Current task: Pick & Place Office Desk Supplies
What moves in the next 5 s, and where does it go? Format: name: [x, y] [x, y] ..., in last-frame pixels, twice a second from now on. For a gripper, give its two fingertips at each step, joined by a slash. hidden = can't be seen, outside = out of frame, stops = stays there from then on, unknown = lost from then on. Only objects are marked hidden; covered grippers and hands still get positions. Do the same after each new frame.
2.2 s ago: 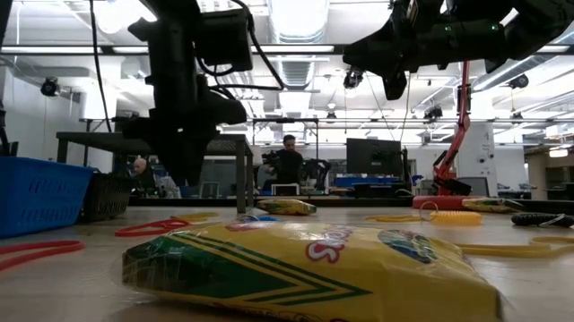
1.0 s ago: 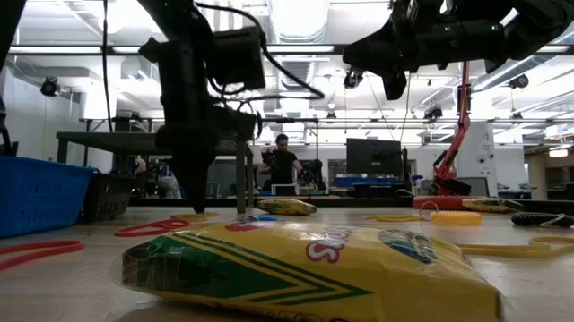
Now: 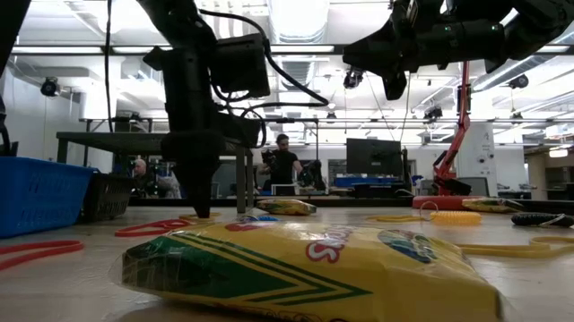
yellow rubber band: [199, 218] [212, 187] [203, 151] [157, 128] [129, 131] [109, 126] [99, 137] hidden hidden hidden hidden
robot's left gripper: [204, 223]/[204, 224] [222, 160]/[222, 160] [204, 99]/[204, 99] [170, 74]/[170, 74] [125, 85]/[125, 85] [91, 84]/[91, 84] [85, 86]/[85, 86] [71, 139]/[71, 139] [62, 181]/[62, 181] [59, 185]/[66, 184] [106, 135]/[114, 128]

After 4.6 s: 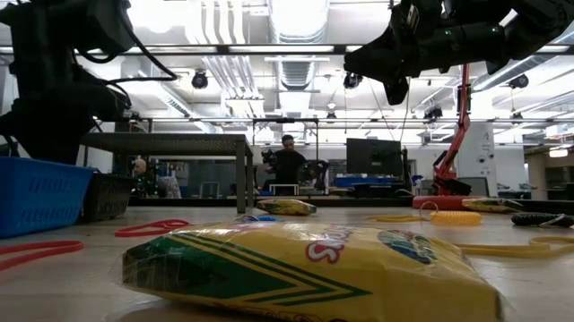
robot's left gripper: [58, 185]/[66, 184] [131, 117]/[139, 108] [212, 71]/[216, 58] [206, 51]/[209, 37] [206, 52]/[209, 38] [206, 52]/[209, 38] [206, 52]/[209, 38] [204, 54]/[207, 41] stops
robot's right gripper: [343, 62]/[343, 67] [343, 62]/[343, 67] [343, 62]/[343, 67] [343, 62]/[343, 67] [343, 62]/[343, 67] [347, 59]/[346, 66] [377, 108]/[375, 111] [389, 172]/[386, 174] [394, 200]/[385, 199] [399, 222]/[390, 220] [392, 224]/[390, 224]

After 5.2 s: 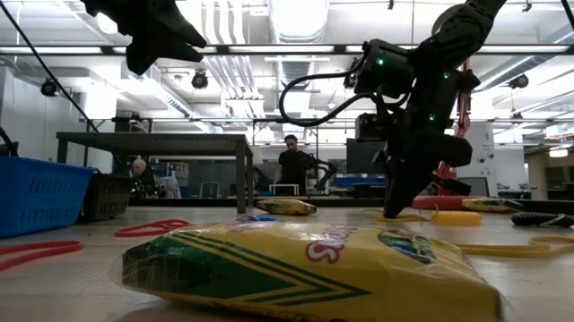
yellow rubber band: [397, 216] [369, 188] [328, 115] [296, 58] [286, 38] [272, 17] [251, 19] [229, 20] [211, 20] [203, 23] [209, 30]
robot's left gripper: [202, 58]/[205, 45] [201, 59]/[204, 46] [201, 61]/[204, 48] [174, 44]/[170, 25] [173, 46]/[169, 27] [190, 47]/[191, 28] [192, 38]/[199, 17] [204, 20]/outside [205, 19]/outside [205, 21]/outside [203, 24]/[208, 2]
robot's right gripper: [390, 224]/[390, 224] [356, 170]/[356, 170] [295, 68]/[295, 68] [290, 54]/[290, 54] [288, 43]/[288, 43] outside [231, 31]/[231, 31] [223, 7]/[223, 7] [193, 11]/[193, 11] [201, 22]/[201, 22] [210, 23]/[210, 23]

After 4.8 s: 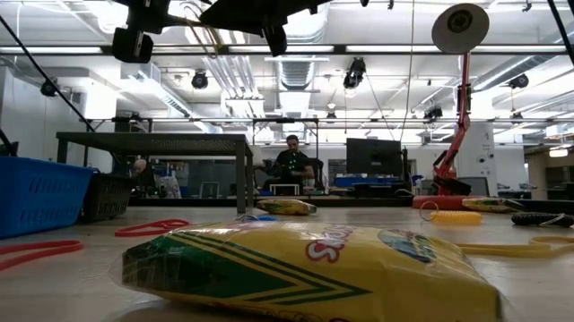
yellow rubber band: [206, 29] [213, 31] [211, 28] [208, 24] [206, 23] [195, 35] [155, 90] [106, 125] [72, 157] hidden hidden
robot's left gripper: [204, 24]/[209, 2] [204, 25]/[209, 4] [204, 26]/[209, 5] [206, 16]/[207, 15] [206, 16]/[206, 16] [206, 17]/[206, 17] [162, 54]/[162, 54] [96, 74]/[96, 74] [73, 146]/[76, 145] [57, 162]/[74, 156] [70, 157]/[94, 144]
robot's right gripper: [205, 22]/[205, 22] [211, 27]/[211, 27] [207, 21]/[207, 21] [207, 19]/[207, 19] [204, 12]/[205, 14] outside outside [205, 3]/[206, 10] [206, 10]/[207, 16] [206, 10]/[207, 16] [208, 14]/[209, 21]

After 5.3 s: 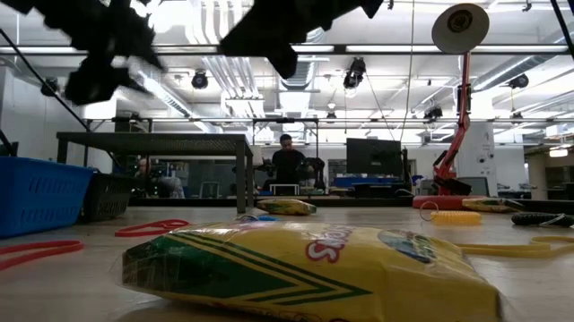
yellow rubber band: [502, 248] [502, 248] [502, 248] [502, 248] [502, 248] [502, 248] [500, 248] [499, 248] [499, 248] [491, 243] [491, 245]
robot's left gripper: [157, 93]/[167, 70] outside outside outside stops
robot's right gripper: [223, 45]/[225, 50] [331, 81]/[330, 89] [398, 78]/[393, 88] [426, 147]/[424, 155] [424, 182]/[422, 187] [419, 201]/[415, 204] [414, 275]/[409, 272] [395, 238]/[391, 235] [403, 224]/[399, 222] [407, 237]/[403, 234] [410, 245]/[407, 242]

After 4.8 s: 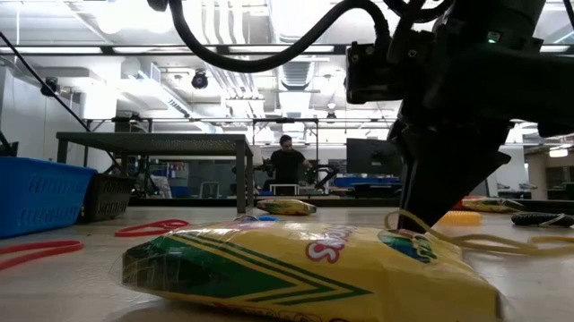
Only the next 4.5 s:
yellow rubber band: [486, 241] [491, 246] [491, 246] [451, 220] [361, 162] [287, 90] [260, 58] [252, 52] [226, 44] [219, 45]
robot's left gripper: outside outside outside outside outside [205, 5]/outside [216, 33]/[215, 16] [222, 43]/[221, 28] [224, 39]/[224, 23] [224, 39]/[224, 23]
robot's right gripper: [416, 245]/[413, 243] [404, 245]/[402, 243] [428, 258]/[428, 258] [378, 185]/[378, 185] [331, 99]/[331, 99] [286, 25]/[286, 25] [260, 14]/[260, 14] [243, 5]/[243, 5] outside outside

